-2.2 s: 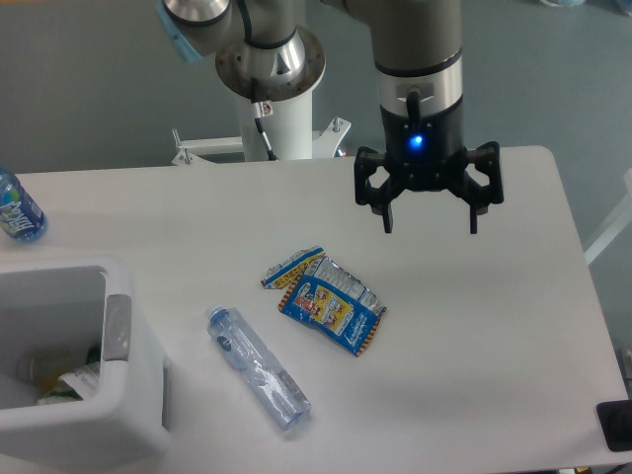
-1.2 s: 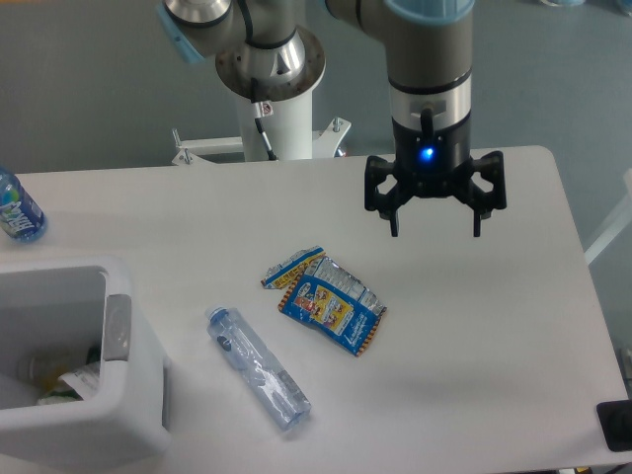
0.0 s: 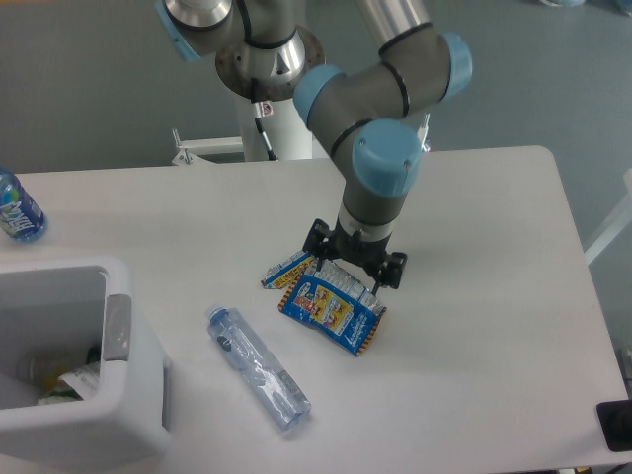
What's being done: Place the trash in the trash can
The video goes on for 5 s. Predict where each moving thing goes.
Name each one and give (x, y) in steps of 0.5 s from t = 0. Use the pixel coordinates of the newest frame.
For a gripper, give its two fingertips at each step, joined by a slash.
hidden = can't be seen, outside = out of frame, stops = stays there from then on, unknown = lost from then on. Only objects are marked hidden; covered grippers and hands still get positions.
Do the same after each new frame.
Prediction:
blue snack wrapper: (327, 301) (327, 301) (327, 301) (327, 301) (328, 302) (332, 304) (338, 305) stops
gripper: (376, 287)/(325, 265) (356, 299)/(309, 275) (355, 308)/(308, 286) (354, 309)/(308, 288) (357, 313)/(311, 292) (362, 314)/(316, 294) (368, 314)/(323, 294) (370, 317)/(324, 297) (369, 316)/(323, 296) (370, 318)/(325, 298) (366, 317)/(328, 300)

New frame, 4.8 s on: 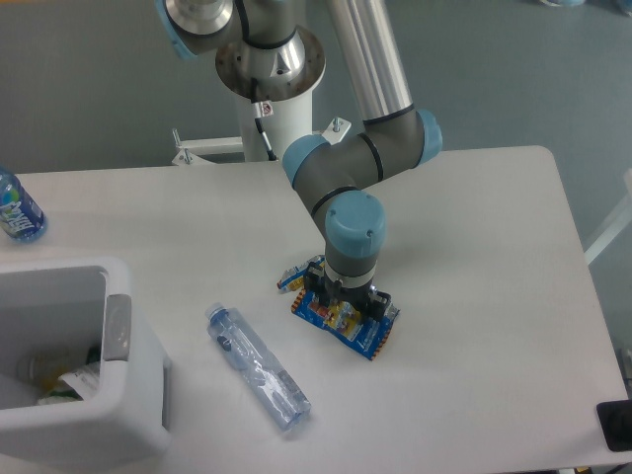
blue snack wrapper: (341, 308) (342, 310) (345, 312) (348, 313) (354, 316) (366, 320) (325, 316) (270, 309) (215, 303) (108, 309) (32, 338)
gripper: (367, 317)/(327, 300) (365, 317)/(329, 301) (362, 316)/(332, 303) (356, 314)/(338, 306) (357, 315)/(344, 310) (363, 316)/(353, 312) (402, 310)/(389, 308) (386, 311)/(370, 311) (256, 291)/(237, 291) (137, 271)/(113, 267) (36, 296)/(14, 289)

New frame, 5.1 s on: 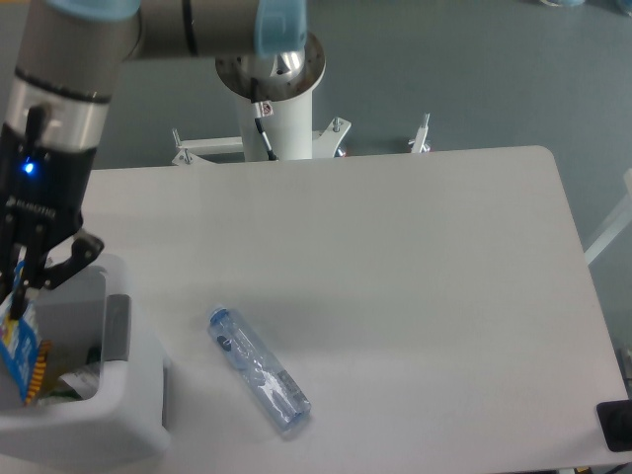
blue snack wrapper: (18, 346) (40, 352) (54, 364) (61, 377) stops
clear plastic bottle: (259, 369) (259, 369) (259, 369) (259, 369) (259, 369) (259, 369) (259, 369) (259, 369) (259, 368) (263, 363) (271, 354)
gripper: (30, 313)/(8, 307) (24, 326)/outside (68, 322)/outside (248, 327)/(170, 334) (357, 341)/(300, 369) (355, 370)/(305, 399) (331, 399)/(280, 424) (321, 403)/(270, 427) (322, 402)/(272, 426) (312, 406)/(280, 422) (311, 404)/(281, 418)

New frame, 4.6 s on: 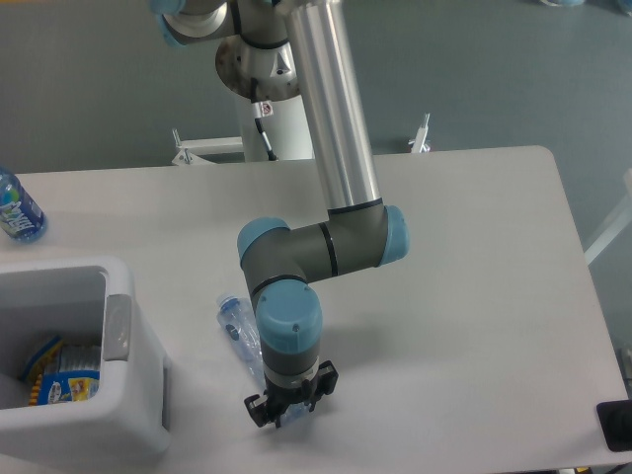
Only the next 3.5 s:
clear plastic bottle: (264, 361) (274, 352) (313, 332) (263, 316) (153, 322) (62, 331) (49, 346) (35, 350)
gripper: (311, 406)/(280, 420) (314, 403)/(283, 417) (385, 374)/(345, 394) (330, 355)/(275, 372) (194, 352)/(128, 360) (108, 384)/(44, 387) (97, 401)/(35, 402) (94, 393)/outside

